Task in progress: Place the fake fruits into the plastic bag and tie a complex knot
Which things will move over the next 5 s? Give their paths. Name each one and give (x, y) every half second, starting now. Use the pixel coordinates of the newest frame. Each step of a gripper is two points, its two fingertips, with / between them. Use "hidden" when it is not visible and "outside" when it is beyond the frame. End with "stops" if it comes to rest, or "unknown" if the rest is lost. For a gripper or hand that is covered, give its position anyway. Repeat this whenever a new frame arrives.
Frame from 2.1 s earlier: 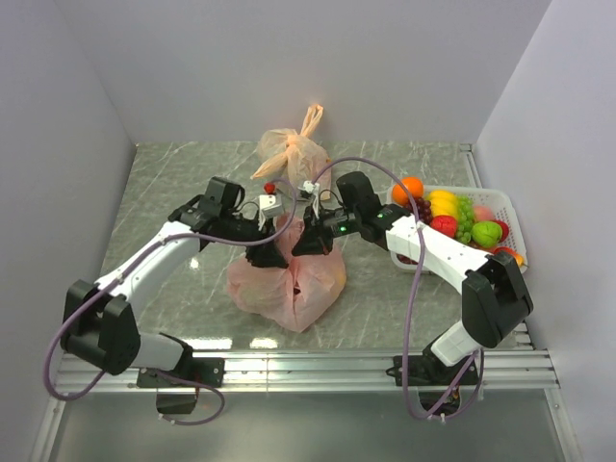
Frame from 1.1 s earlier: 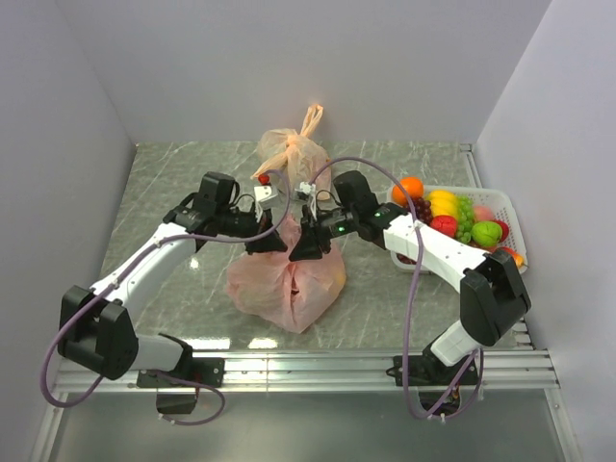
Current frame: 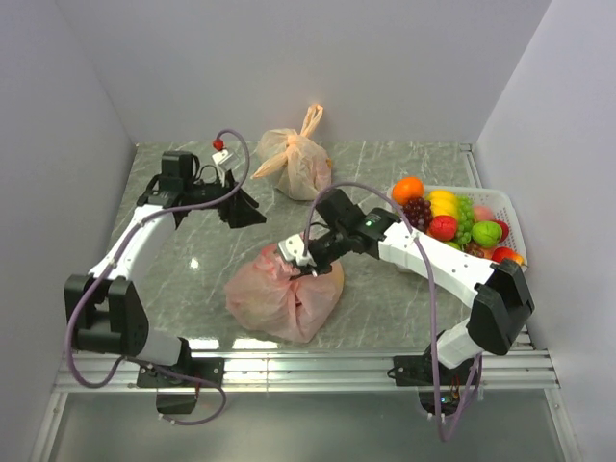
pink plastic bag with fruit: (285, 293) (285, 291) (285, 292) (285, 293) (285, 293) (286, 287) (287, 280) (286, 279) (287, 277) (291, 268) (291, 267)
robot's left gripper: (258, 205)/(266, 219) (286, 222)/(291, 236) (301, 231)/(304, 242) (305, 226)/(310, 234) (315, 237)/(315, 243) (282, 225)/(282, 225) (265, 259)/(265, 259) (275, 270)/(275, 270) (296, 280)/(296, 280) (284, 260)/(284, 260) (288, 264)/(288, 264)
robot's right gripper: (290, 278)/(290, 278) (292, 280)/(292, 280) (297, 283)/(297, 283) (301, 288)/(301, 288) (301, 288)/(301, 288) (300, 281)/(300, 281) (293, 253)/(293, 253) (284, 255)/(284, 255) (277, 252)/(277, 252) (287, 249)/(291, 247) (302, 235)/(309, 229)

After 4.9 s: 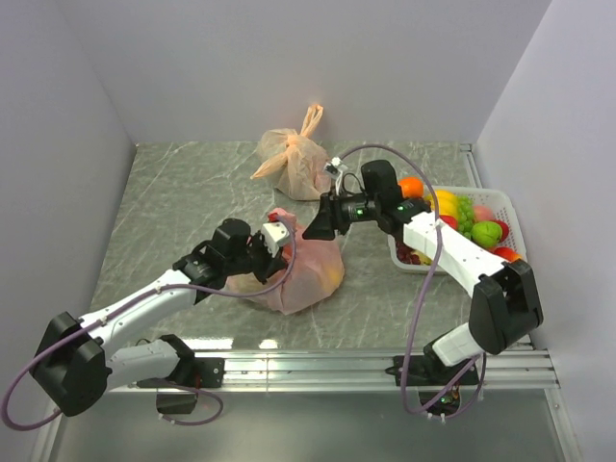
pink plastic bag with fruit: (291, 268) (291, 267) (295, 271) (297, 274) (296, 277) (293, 279) (293, 280) (294, 280) (293, 280) (289, 284) (287, 284)
robot's left gripper: (287, 264)/(287, 264) (284, 259)/(284, 259) (283, 254)/(283, 254) (281, 266)/(281, 266) (292, 265)/(292, 265) (297, 264)/(297, 264) (297, 264)/(297, 264) (297, 266)/(297, 266) (297, 267)/(297, 267) (300, 267)/(300, 267) (300, 262)/(300, 262)
robot's right gripper: (303, 235)/(310, 229) (298, 257)/(300, 257) (297, 266)/(298, 266) (295, 242)/(296, 241) (287, 261)/(297, 258) (274, 260)/(283, 262) (278, 266)/(291, 262) (308, 245)/(310, 244) (289, 259)/(300, 256) (275, 269)/(287, 263) (275, 271)/(285, 265)

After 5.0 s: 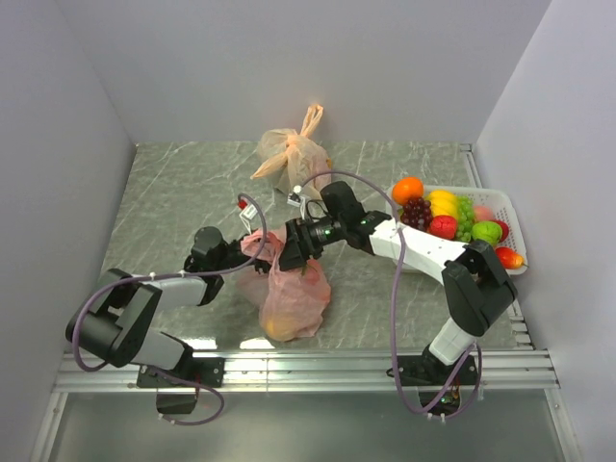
robot's left gripper: (300, 262)/(300, 262) (298, 253)/(298, 253) (296, 245)/(296, 245) (299, 244)/(299, 244) (303, 248)/(303, 248) (305, 250)/(305, 250) (305, 250)/(305, 250) (308, 250)/(308, 250) (311, 253)/(311, 253) (312, 257)/(312, 257) (313, 258)/(313, 258)
robot's right gripper: (274, 270)/(285, 264) (269, 263)/(277, 256) (292, 258)/(304, 250) (273, 270)/(283, 266) (274, 268)/(285, 262) (303, 254)/(314, 247) (301, 260)/(310, 255) (278, 267)/(287, 262) (279, 264)/(290, 258) (307, 255)/(316, 247) (297, 263)/(305, 256)

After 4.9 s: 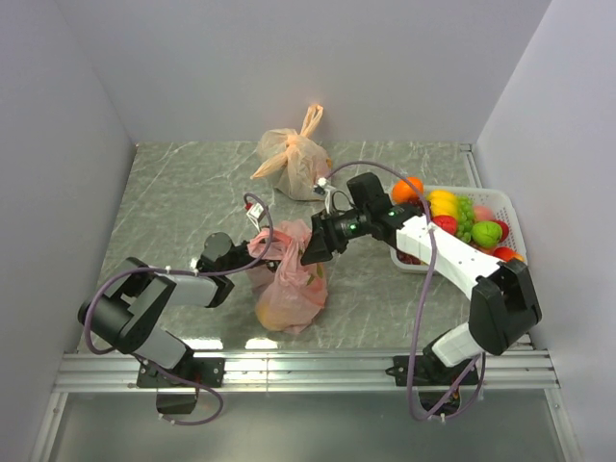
pink plastic bag with fruit: (289, 277) (290, 280) (292, 278) (299, 278) (299, 278) (300, 278) (301, 279) (301, 279) (301, 281) (294, 283) (293, 283)
robot's left gripper: (313, 257)/(313, 257) (316, 261)/(316, 261) (318, 258)/(318, 257) (318, 259)/(319, 257) (319, 260)/(319, 257) (319, 262)/(320, 259) (322, 263)/(322, 262) (322, 262)/(322, 262) (324, 268)/(324, 268) (324, 262)/(324, 262) (321, 256)/(321, 256)
robot's right gripper: (300, 262)/(308, 256) (286, 262)/(296, 257) (313, 256)/(323, 250) (318, 258)/(325, 259) (314, 258)/(320, 259) (314, 259)/(320, 259) (328, 257)/(335, 258) (320, 257)/(324, 258) (316, 259)/(325, 262) (290, 258)/(299, 264) (301, 256)/(315, 254)

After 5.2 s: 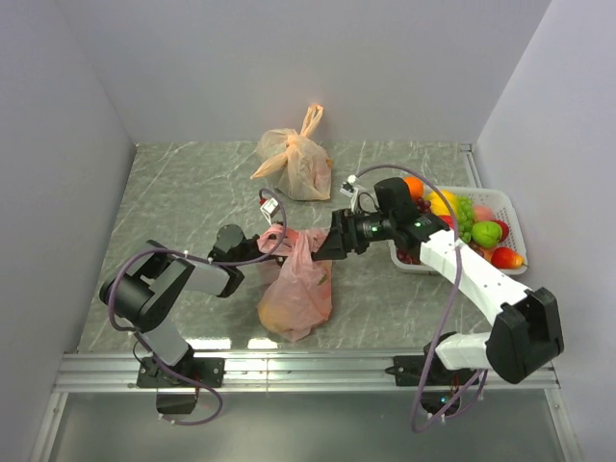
pink plastic bag with fruit: (295, 283) (298, 281) (302, 277) (302, 275) (304, 275) stops
robot's left gripper: (321, 255)/(321, 255) (327, 250)/(327, 250) (328, 247)/(328, 247) (325, 242)/(325, 242) (310, 244)/(310, 242) (276, 247)/(282, 252) (279, 225)/(286, 233) (275, 244)/(275, 244) (256, 247)/(256, 247) (248, 250)/(248, 250) (256, 245)/(259, 250)
robot's right gripper: (315, 257)/(329, 251) (323, 261)/(328, 259) (313, 258)/(320, 255) (316, 257)/(316, 257) (319, 259)/(319, 259) (322, 262)/(322, 262) (322, 260)/(322, 260) (329, 253)/(329, 253) (349, 243)/(349, 243) (359, 257)/(359, 257) (344, 258)/(357, 244)

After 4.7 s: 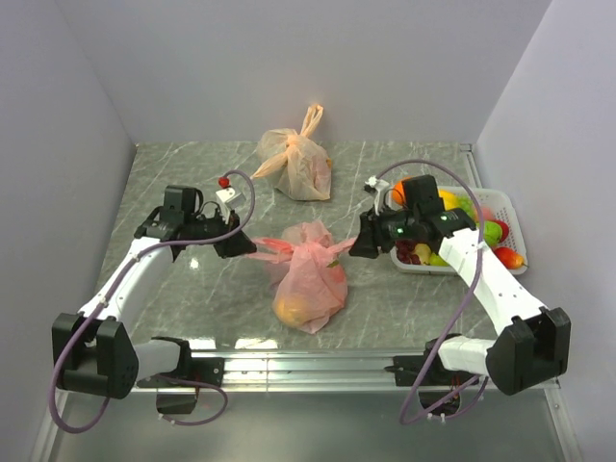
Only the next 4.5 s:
pink plastic bag with fruit: (308, 277) (308, 277) (308, 277) (308, 277) (308, 277) (307, 278) (301, 266) (298, 266) (294, 260) (291, 256)
robot's left gripper: (255, 246)/(256, 248) (255, 242)/(261, 250) (264, 242)/(270, 252) (264, 244)/(271, 254) (263, 243)/(272, 254) (261, 253)/(261, 253) (235, 247)/(235, 247) (229, 262)/(229, 262) (218, 226)/(218, 226) (211, 239)/(217, 244)
robot's right gripper: (349, 252)/(357, 245) (342, 251)/(355, 234) (344, 247)/(346, 242) (344, 256)/(351, 240) (334, 253)/(341, 225) (336, 244)/(336, 244) (352, 245)/(352, 245) (355, 260)/(355, 260) (350, 230)/(350, 230) (350, 255)/(352, 251)

